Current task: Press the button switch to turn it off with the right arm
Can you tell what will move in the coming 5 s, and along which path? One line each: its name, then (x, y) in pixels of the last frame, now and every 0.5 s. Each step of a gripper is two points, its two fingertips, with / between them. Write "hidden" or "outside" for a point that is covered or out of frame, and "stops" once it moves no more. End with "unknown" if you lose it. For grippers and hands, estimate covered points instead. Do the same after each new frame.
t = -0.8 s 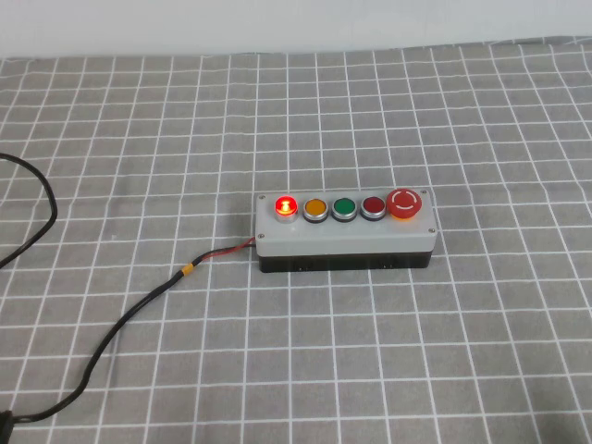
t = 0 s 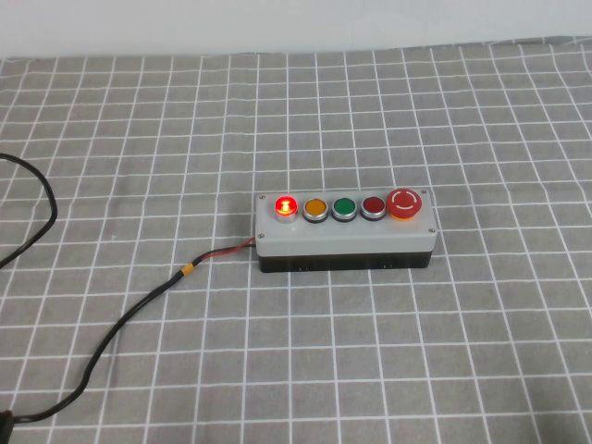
black robot gripper: outside outside outside outside (471, 125)/(470, 107) (343, 179)/(337, 167) (267, 200)/(259, 189) (270, 218)/(262, 208) (256, 193)/(249, 183) (256, 200)/(249, 190) (256, 151)/(250, 141)

